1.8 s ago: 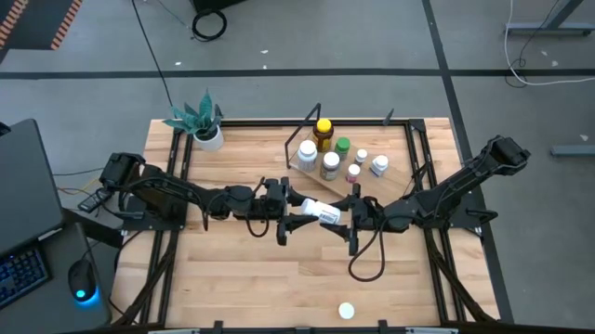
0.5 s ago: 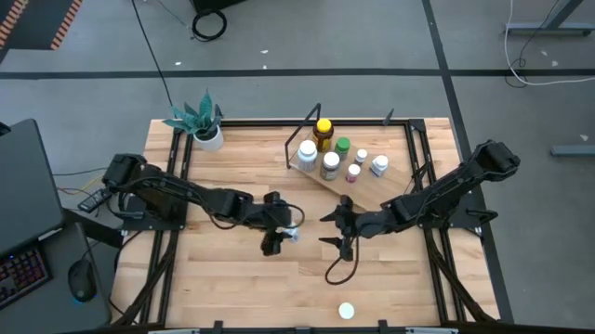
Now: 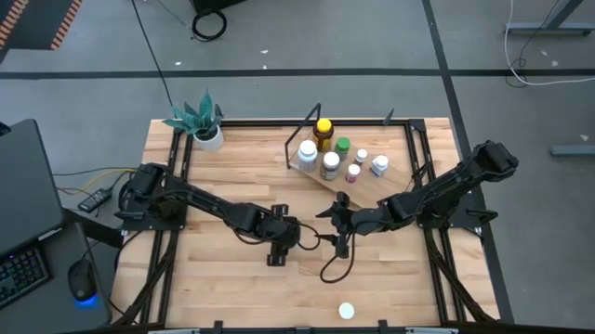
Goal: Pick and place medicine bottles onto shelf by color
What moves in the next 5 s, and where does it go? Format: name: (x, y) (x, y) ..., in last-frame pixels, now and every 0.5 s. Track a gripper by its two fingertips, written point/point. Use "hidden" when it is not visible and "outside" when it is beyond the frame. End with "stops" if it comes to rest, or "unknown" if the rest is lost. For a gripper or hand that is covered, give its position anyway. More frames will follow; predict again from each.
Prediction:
white medicine bottle: hidden hidden hidden (289, 238) hidden hidden hidden hidden hidden (355, 194) (365, 187)
robot's left gripper: (291, 231)/(290, 246) (293, 228)/(293, 248) (279, 220)/(278, 245) (258, 219)/(259, 244) (252, 221)/(253, 246) (252, 224)/(252, 249) (251, 224)/(252, 249) (252, 221)/(254, 246) (256, 212)/(262, 236) stops
robot's right gripper: (315, 235)/(316, 217) (316, 238)/(317, 220) (311, 244)/(312, 220) (291, 246)/(292, 221) (282, 251)/(283, 227) (285, 243)/(287, 222) (288, 241)/(289, 226) (291, 237)/(293, 225) (326, 211)/(333, 200) (354, 192)/(362, 183) (360, 189)/(369, 180)

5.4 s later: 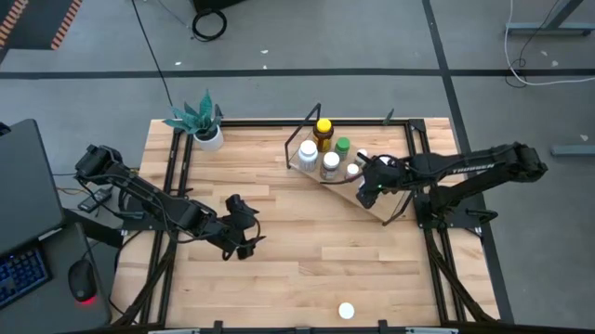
robot's left gripper: (259, 212)/(266, 236) (261, 197)/(274, 218) (264, 195)/(277, 214) (264, 205)/(276, 225) (271, 212)/(282, 234) (273, 217)/(283, 239) stops
robot's right gripper: (360, 190)/(370, 179) (346, 206)/(355, 189) (335, 256)/(338, 233) (343, 304)/(354, 282) (347, 314)/(359, 293) (322, 303)/(333, 282) (311, 308)/(319, 290) (311, 321)/(312, 299) (333, 323)/(327, 299) (348, 329)/(341, 306) (348, 326)/(342, 302)

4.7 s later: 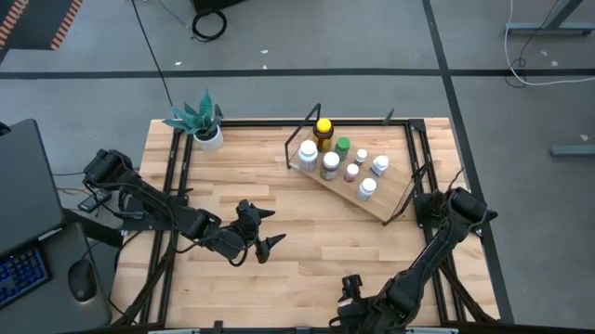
robot's right gripper: (347, 327)/(340, 302) (348, 326)/(343, 302) (348, 322)/(345, 302) (347, 319)/(345, 302) (352, 295)/(350, 279) (358, 252)/(362, 237) (381, 210)/(389, 198) (384, 197)/(393, 187) (384, 190)/(394, 181) stops

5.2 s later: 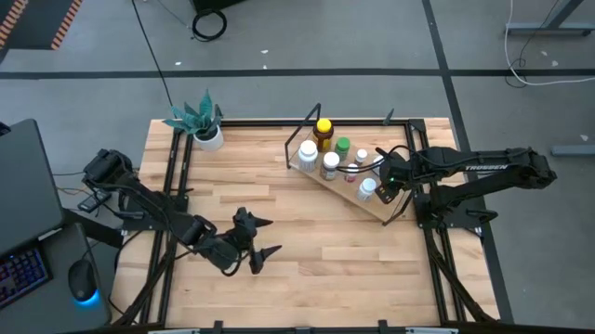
robot's left gripper: (272, 222)/(281, 245) (270, 229)/(278, 255) (271, 231)/(278, 257) (271, 231)/(278, 257) (272, 235)/(278, 261) (273, 234)/(279, 260) (253, 218)/(256, 242) (236, 221)/(236, 222) (220, 214)/(220, 214) (218, 207)/(218, 207) (217, 206)/(217, 207)
robot's right gripper: (385, 188)/(395, 180) (385, 190)/(395, 182) (385, 188)/(396, 182) (383, 189)/(397, 181) (382, 183)/(395, 174) (380, 184)/(391, 173) (377, 199)/(383, 183) (389, 229)/(388, 218) (402, 234)/(401, 232) (404, 231)/(404, 230) (406, 236)/(405, 235)

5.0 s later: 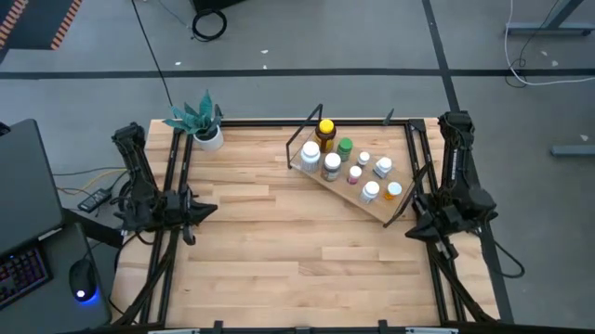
robot's right gripper: (406, 236)/(405, 235) (403, 241)/(403, 240) (397, 228)/(397, 227) (395, 216)/(395, 215) (396, 223)/(396, 222) stops

